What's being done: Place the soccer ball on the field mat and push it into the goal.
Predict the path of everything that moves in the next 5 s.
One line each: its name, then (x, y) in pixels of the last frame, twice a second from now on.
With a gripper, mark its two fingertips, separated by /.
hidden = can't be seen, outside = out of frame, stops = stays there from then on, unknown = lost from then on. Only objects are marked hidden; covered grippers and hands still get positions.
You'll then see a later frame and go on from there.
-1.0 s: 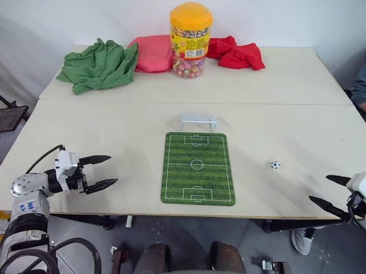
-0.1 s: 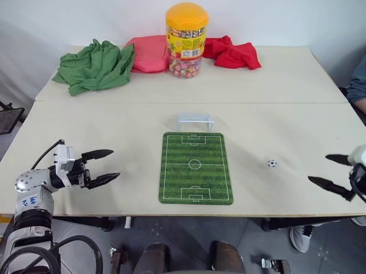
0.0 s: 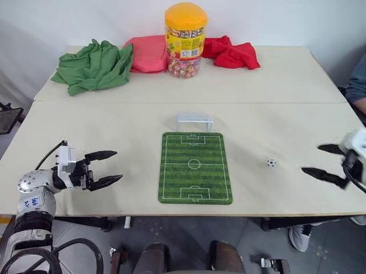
small black and white soccer ball: (271, 163) (271, 162) (266, 158) (259, 155) (253, 150) (212, 164) (196, 196) (190, 195) (191, 196) (192, 193) (193, 192)
left gripper: (118, 152)/(123, 175) (130, 172)/(129, 200) (129, 173)/(129, 202) (130, 171)/(131, 199) (131, 170)/(131, 198) (134, 173)/(133, 202) (137, 178)/(135, 208) (124, 186)/(124, 217) (121, 182)/(122, 212) (123, 179)/(124, 209) (125, 175)/(126, 205)
right gripper: (317, 147)/(301, 168) (279, 146)/(271, 166) (271, 148)/(265, 168) (261, 145)/(255, 162) (250, 145)/(247, 155) (207, 160)/(207, 170) (189, 192)/(191, 203) (185, 190)/(186, 201) (184, 190)/(187, 208) (185, 188)/(186, 200) (190, 196)/(190, 199)

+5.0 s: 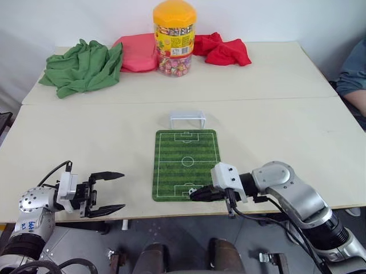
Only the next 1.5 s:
small black and white soccer ball: (193, 192) (192, 192) (181, 128) (177, 120)
left gripper: (125, 175)/(126, 205) (125, 175)/(126, 205) (125, 168)/(127, 197) (123, 153)/(126, 179)
right gripper: (190, 196)/(190, 199) (185, 203)/(186, 205) (188, 143)/(189, 145) (220, 159)/(220, 163)

